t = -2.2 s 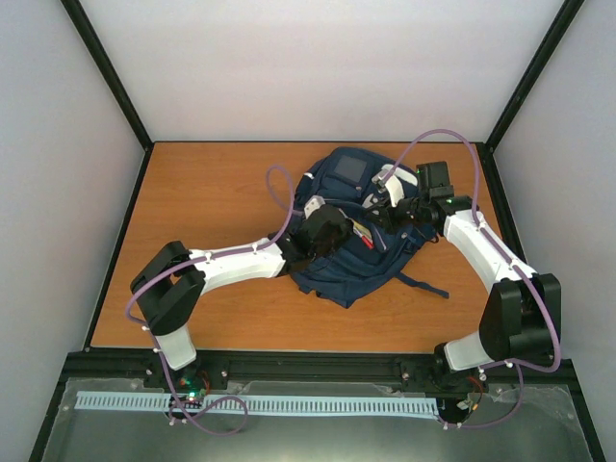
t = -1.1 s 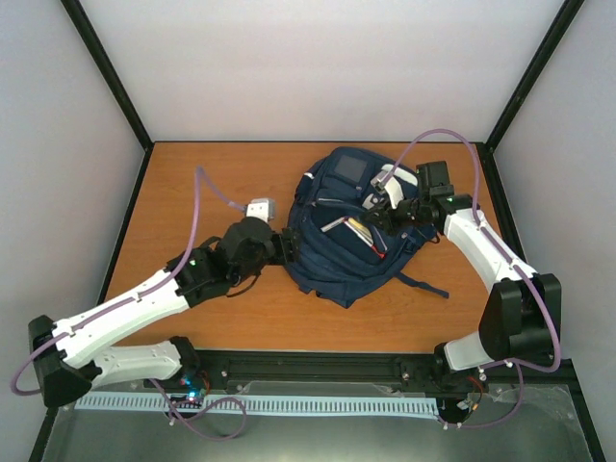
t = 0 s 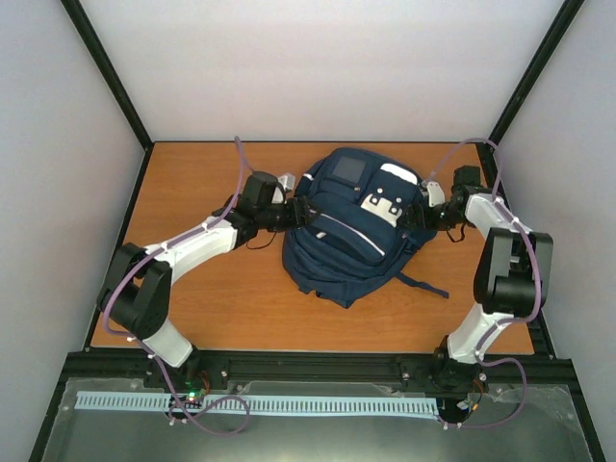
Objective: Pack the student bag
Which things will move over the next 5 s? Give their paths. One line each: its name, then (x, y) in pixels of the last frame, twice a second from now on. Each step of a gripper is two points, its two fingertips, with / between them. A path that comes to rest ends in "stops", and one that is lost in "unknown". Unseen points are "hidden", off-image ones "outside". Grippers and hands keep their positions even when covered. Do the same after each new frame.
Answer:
robot's left gripper: (301, 216)/(320, 211) (313, 243)/(329, 242) (302, 254)/(321, 258) (277, 242)/(296, 243) (294, 223)/(307, 219) (300, 237)/(311, 234) (292, 250)/(304, 248) (291, 243)/(305, 246) (300, 248)/(307, 250) (308, 253)/(309, 254) (331, 279)/(332, 280)
robot's right gripper: (397, 222)/(419, 223) (389, 208)/(407, 210) (393, 195)/(411, 195) (352, 232)/(365, 222) (350, 245)/(361, 234) (350, 247)/(361, 236) stops

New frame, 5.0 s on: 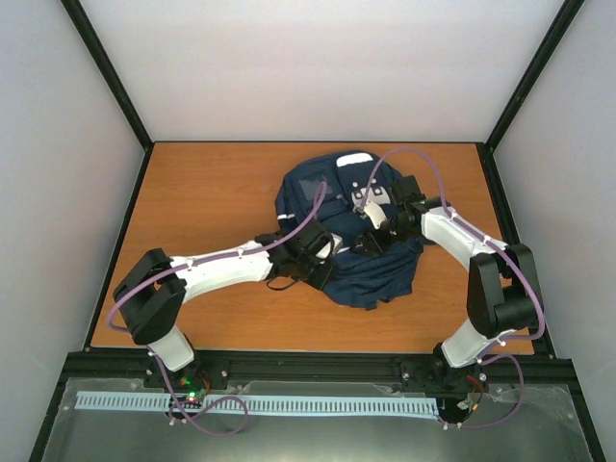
robot's left gripper: (329, 278)/(330, 279) (346, 282)/(347, 282) (366, 285)/(367, 285) (371, 282)/(380, 288) (336, 275)/(352, 285) (323, 274)/(340, 281) (321, 273)/(339, 279) stops
robot's right gripper: (351, 250)/(361, 241) (354, 247)/(364, 238) (372, 236)/(383, 229) (400, 233)/(422, 218) (389, 279)/(405, 257) (374, 280)/(387, 261) (376, 272)/(387, 257) (378, 284)/(387, 272) (378, 282)/(384, 274) stops

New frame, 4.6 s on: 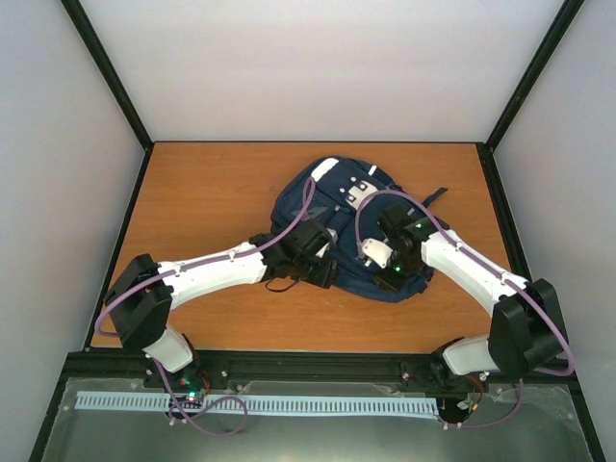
navy blue backpack: (353, 228) (353, 228) (353, 228) (353, 228) (354, 228) (355, 228) (352, 230) (341, 233) (324, 236) (316, 234) (317, 233)
robot's left gripper: (318, 270)/(336, 276) (317, 270)/(336, 276) (317, 271)/(335, 277) (333, 264)/(352, 265) (350, 269)/(364, 261) (367, 269)/(373, 264) (368, 267)/(369, 266) (330, 268)/(331, 267) (271, 248)/(272, 247) (259, 252)/(273, 240) (300, 273)/(316, 263)
robot's right gripper: (380, 289)/(387, 280) (376, 286)/(382, 277) (383, 278)/(385, 276) (386, 276)/(387, 275) (387, 274)/(388, 273) (388, 277)/(389, 276) (392, 278)/(393, 277) (396, 273)/(397, 272) (368, 273)/(368, 272) (359, 275)/(359, 274) (358, 275)/(358, 274)

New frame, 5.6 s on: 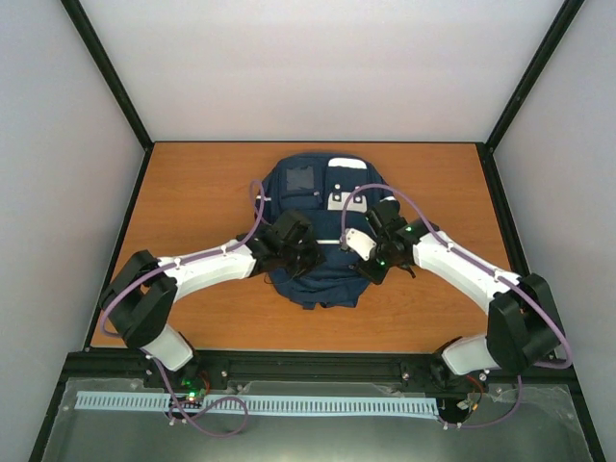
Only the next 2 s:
robot's left gripper: (322, 260)/(323, 260) (320, 257)/(322, 256) (321, 258)/(322, 257) (321, 258)/(322, 258) (296, 246)/(312, 242)
robot's right gripper: (359, 272)/(360, 271) (377, 262)/(378, 261) (380, 253)/(380, 253) (380, 249)/(380, 248) (383, 238)/(398, 224)

